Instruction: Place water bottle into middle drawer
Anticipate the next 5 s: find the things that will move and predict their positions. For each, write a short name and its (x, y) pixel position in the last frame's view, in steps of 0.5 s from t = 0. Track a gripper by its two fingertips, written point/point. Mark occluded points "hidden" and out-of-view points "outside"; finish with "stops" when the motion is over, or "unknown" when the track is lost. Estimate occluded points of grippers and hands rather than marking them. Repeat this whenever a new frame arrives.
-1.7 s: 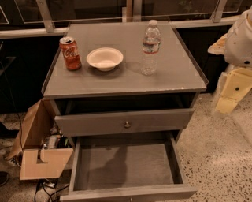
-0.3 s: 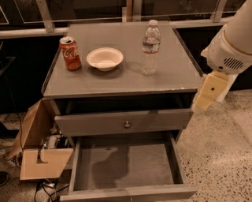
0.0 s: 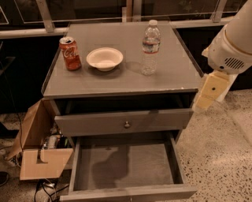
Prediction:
yellow-fingered robot gripper: (198, 110)/(191, 60) (186, 106)/(183, 61) (178, 101)/(177, 59) (170, 94)/(171, 57) (162, 86)/(166, 51) (155, 79)/(160, 46) (150, 76)/(155, 44) (146, 69)/(151, 40) (144, 65)/(150, 36) (144, 63)/(149, 36) (144, 60)/(149, 36)

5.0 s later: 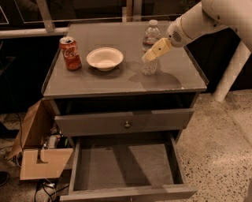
clear plastic water bottle: (151, 49) (151, 49) (150, 49) (145, 48) (131, 48) (117, 50) stops
yellow-fingered robot gripper: (144, 60)/(149, 36) (145, 65)/(150, 40) (140, 64)/(146, 40) (132, 61)/(139, 38) (132, 59)/(136, 41) (134, 55)/(136, 47) (136, 52)/(137, 49) (137, 51)/(137, 49) (137, 51)/(137, 49) (134, 56)/(137, 44) (130, 60)/(136, 39)

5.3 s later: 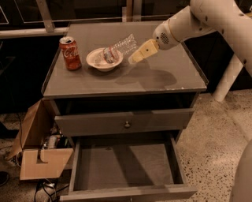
clear plastic water bottle: (116, 50) (116, 50) (116, 51) (115, 51) (113, 52) (112, 51) (109, 49) (109, 42) (114, 34) (121, 25) (128, 21)
white bowl: (105, 59) (105, 59) (104, 59) (103, 59) (102, 60) (101, 60) (99, 60) stops
yellow-fingered robot gripper: (130, 61)/(137, 38) (120, 59)/(125, 38) (115, 56)/(119, 40) (112, 53)/(115, 44) (110, 50)/(112, 47) (109, 49)/(111, 47) (107, 47)/(109, 45) (107, 38)/(109, 39) (111, 31)/(113, 32) (117, 22)/(120, 24) (124, 17)/(126, 20)

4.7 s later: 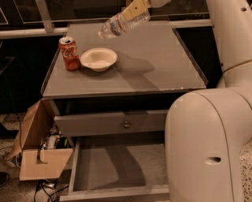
clear plastic water bottle: (125, 22) (129, 21) (133, 19) (143, 17) (164, 12) (163, 20) (172, 22) (181, 23) (184, 33) (191, 56) (193, 74)
yellow-fingered robot gripper: (121, 18)/(124, 21) (125, 16)/(128, 20) (130, 14)/(132, 18) (139, 11)/(141, 16) (160, 6)/(162, 12) (159, 14)/(161, 21) (168, 14)/(169, 22) (178, 15)/(179, 25) (181, 25)/(182, 34) (191, 49)/(190, 58) (194, 68)/(193, 77)

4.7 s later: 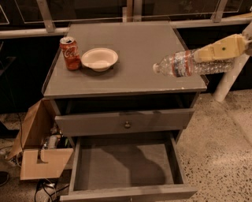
clear plastic water bottle: (194, 63) (193, 80) (193, 96) (191, 108) (187, 121) (180, 138) (176, 144) (167, 149) (164, 151) (158, 154) (153, 155)
yellow-fingered robot gripper: (194, 56)/(193, 66) (194, 73)/(193, 82) (194, 90)/(193, 99) (193, 103)/(192, 112) (189, 115)/(187, 124) (182, 132)/(181, 141) (179, 138)/(178, 148) (170, 143)/(169, 152) (167, 144)/(166, 154) (163, 147)/(161, 157) (157, 148)/(156, 158)

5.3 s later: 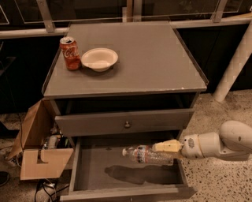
clear plastic water bottle: (149, 155) (145, 157) (142, 159) (141, 160) (136, 162) (135, 162) (134, 160) (133, 158) (133, 159) (134, 161) (134, 164)
yellow-fingered robot gripper: (153, 148)/(152, 158) (149, 150)/(149, 160) (146, 152)/(145, 161) (145, 153)/(144, 162) (140, 155)/(139, 164) (139, 156)/(138, 164) (138, 154)/(137, 162) (136, 152)/(136, 160) (136, 153)/(136, 161) (137, 155)/(137, 163) (138, 158)/(137, 166)

